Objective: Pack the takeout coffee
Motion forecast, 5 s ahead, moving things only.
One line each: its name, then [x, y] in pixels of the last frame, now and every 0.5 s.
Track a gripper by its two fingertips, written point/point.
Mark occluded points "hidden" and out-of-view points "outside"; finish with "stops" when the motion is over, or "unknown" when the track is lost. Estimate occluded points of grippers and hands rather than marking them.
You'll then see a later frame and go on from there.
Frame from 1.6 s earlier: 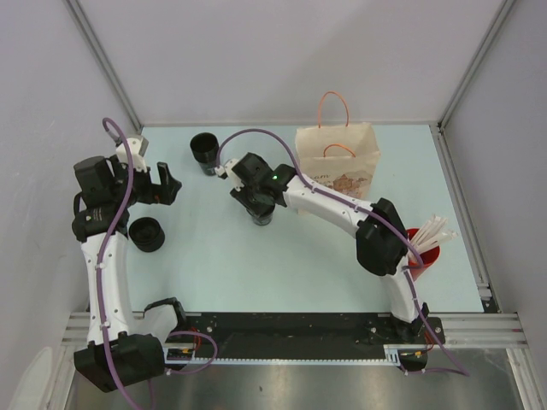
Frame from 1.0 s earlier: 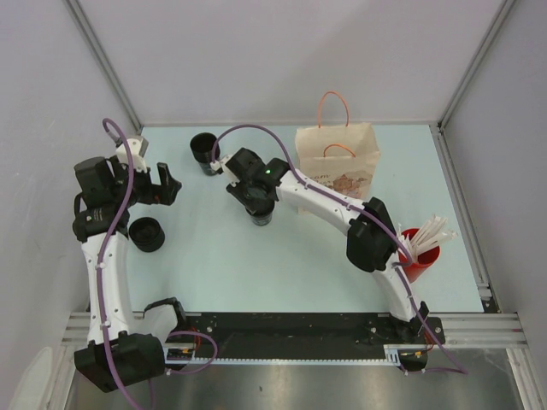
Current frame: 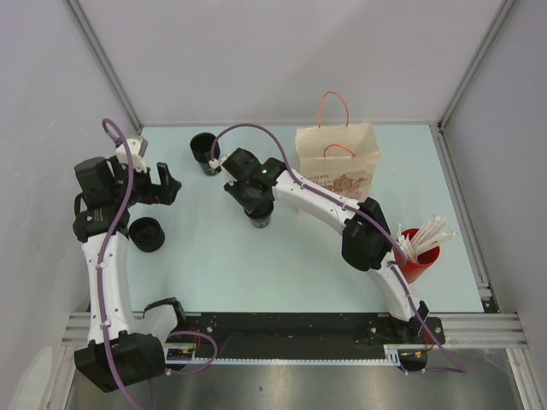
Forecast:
black lidded coffee cup: [260, 214] [264, 210] [269, 206] [275, 203] stops
robot's right gripper: [247, 208]/[251, 204] [248, 205]/[248, 205] [255, 204]/[255, 204] [261, 198]/[261, 198] [263, 192]/[266, 190] [264, 186]/[272, 181] [263, 189]/[275, 181] [265, 191]/[285, 174] [266, 196]/[284, 179] [269, 199]/[283, 184] [268, 200]/[284, 183]

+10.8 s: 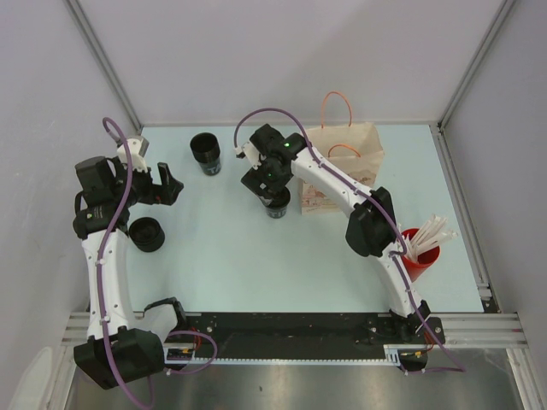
black lidded coffee cup: [276, 203] [276, 203] [276, 203] [274, 204] [275, 188] [277, 153] [342, 109] [362, 124] [360, 135] [358, 141] [355, 150]
robot's left gripper: [153, 180]/[182, 184] [153, 180]/[182, 184] [153, 180]/[182, 184] [153, 180]/[182, 184] [153, 174]/[181, 179] [181, 149]/[207, 163] [248, 133]/[268, 154] [308, 127]/[321, 158] [320, 132]/[328, 164] [325, 158]/[326, 173] [326, 169]/[326, 169]
robot's right gripper: [266, 203]/[282, 183] [267, 202]/[283, 183] [269, 202]/[282, 186] [268, 202]/[281, 187] [263, 200]/[276, 183] [280, 151]/[298, 131] [344, 112]/[370, 94] [367, 124]/[393, 113] [352, 138]/[374, 127] [350, 140]/[372, 129] [352, 148]/[371, 135]

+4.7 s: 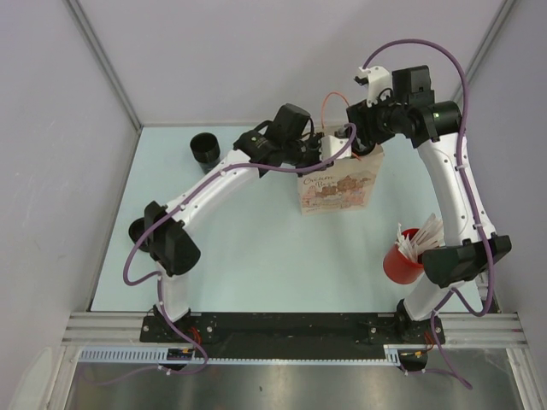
black lidded coffee cup: [357, 142] [354, 153] [350, 164] [343, 175] [343, 181] [344, 185] [346, 188] [349, 190] hidden hidden hidden
paper bag with orange handles: [339, 167] [336, 177] [333, 183] [330, 186] [329, 187] [329, 188] [330, 190] [330, 191] [330, 194] stops
robot's left gripper: [326, 163]/[327, 170] [324, 173]/[324, 173] [314, 185]/[314, 185] [308, 191]/[308, 191] [308, 192]/[308, 192] [308, 193]/[308, 193] [308, 193]/[308, 193] [306, 185]/[306, 185] [303, 186]/[303, 186] stops
robot's right gripper: [351, 141]/[372, 130] [352, 151]/[371, 137] [353, 164]/[368, 148] [342, 176]/[355, 157] [339, 177]/[351, 156] [341, 183]/[351, 162] [345, 186]/[353, 165] [347, 200]/[353, 179] [346, 209]/[351, 189] [344, 218]/[350, 198] [346, 219]/[353, 201]

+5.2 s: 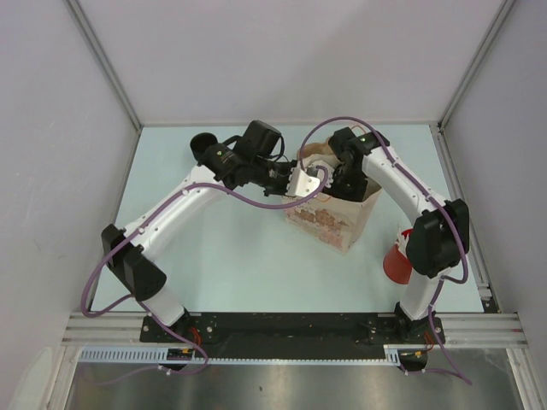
paper bag with orange handles: [332, 197] [332, 198] [333, 187] [338, 185] [343, 183] [344, 179] [344, 179] [344, 179] [343, 178] [341, 173] [329, 165]
robot's left gripper: [298, 188]/[298, 188] [298, 189]/[298, 189] [297, 186]/[297, 186] [297, 184]/[296, 188] [301, 170]/[298, 189] [303, 152]/[304, 178] [291, 114]/[304, 146] [308, 105]/[323, 133] [315, 135]/[318, 141] [309, 139]/[309, 139] [296, 146]/[296, 146]
robot's right gripper: [346, 221]/[353, 203] [345, 225]/[352, 208] [340, 210]/[347, 191] [337, 209]/[346, 184] [341, 191]/[353, 165] [343, 167]/[361, 141] [365, 131]/[397, 105] [386, 143]/[423, 125] [409, 153]/[447, 137] [417, 206]/[444, 188] [407, 238]/[424, 220]

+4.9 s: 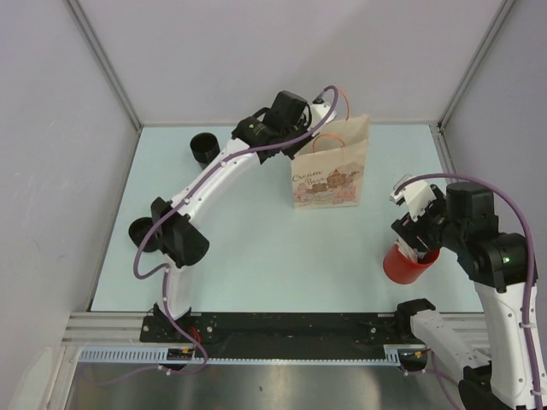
paper bag with orange handles: [330, 164] [325, 169] [316, 173] [312, 174] stops
white wrapped straw: [422, 243] hidden hidden hidden [414, 247] [413, 246] [413, 240] [423, 222] [421, 161] [333, 135] hidden
robot's left gripper: [298, 144]/[298, 144] [293, 147]/[293, 147] [284, 149]/[284, 149] [279, 148]/[282, 151] [279, 147]/[282, 152] [275, 143]/[285, 155] [271, 135]/[290, 159] [263, 124]/[285, 151] [231, 114]/[257, 139] [193, 134]/[222, 154] [177, 137]/[208, 155]
robot's right gripper: [408, 234]/[428, 214] [409, 243]/[420, 230] [412, 247]/[420, 237] [413, 256]/[420, 249] [413, 247]/[420, 239] [415, 243]/[415, 243] [422, 234]/[422, 234] [446, 202]/[446, 202] [430, 158]/[430, 158] [344, 128]/[344, 128] [302, 121]/[302, 121]

